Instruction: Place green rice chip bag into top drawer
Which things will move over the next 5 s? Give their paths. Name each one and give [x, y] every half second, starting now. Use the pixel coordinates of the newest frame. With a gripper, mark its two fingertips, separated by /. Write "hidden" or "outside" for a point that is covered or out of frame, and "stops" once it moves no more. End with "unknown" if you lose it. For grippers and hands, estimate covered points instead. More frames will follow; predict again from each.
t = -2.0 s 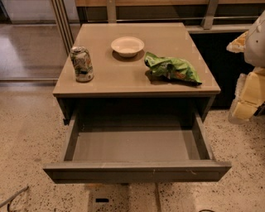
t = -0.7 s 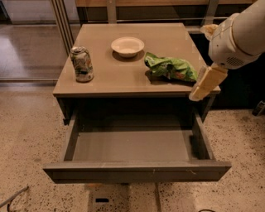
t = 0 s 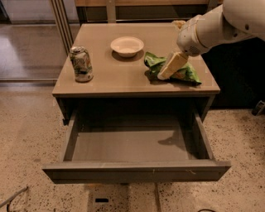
green rice chip bag: [172, 69] [172, 69] [172, 69] [172, 69] [172, 69] [173, 69] [171, 72] [163, 76] [161, 79] [154, 86] [140, 99]
robot gripper with yellow fingers: [160, 77]/[173, 23] [161, 79]/[175, 25] [160, 81]/[172, 31] [158, 84]/[168, 39] [157, 77]/[161, 51] [157, 72]/[160, 56] [156, 71]/[159, 59] [152, 74]/[154, 61] [151, 77]/[153, 64] [148, 83]/[150, 70] [144, 94]/[145, 82]

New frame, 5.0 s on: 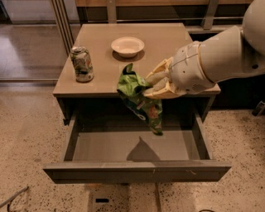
green rice chip bag: [140, 99] [139, 101] [136, 113] [140, 130] [146, 139] [140, 140] [140, 138] [140, 138] [140, 136] [143, 134] [143, 134]
robot gripper with yellow fingers: [144, 94]/[145, 82] [142, 96]/[143, 84] [138, 108]/[139, 98] [139, 128]/[139, 118] [139, 137]/[139, 128] [134, 140]/[134, 130] [134, 139]/[134, 129] [133, 139]/[134, 129] [131, 137]/[132, 128] [133, 137]/[135, 123] [134, 138]/[136, 118]

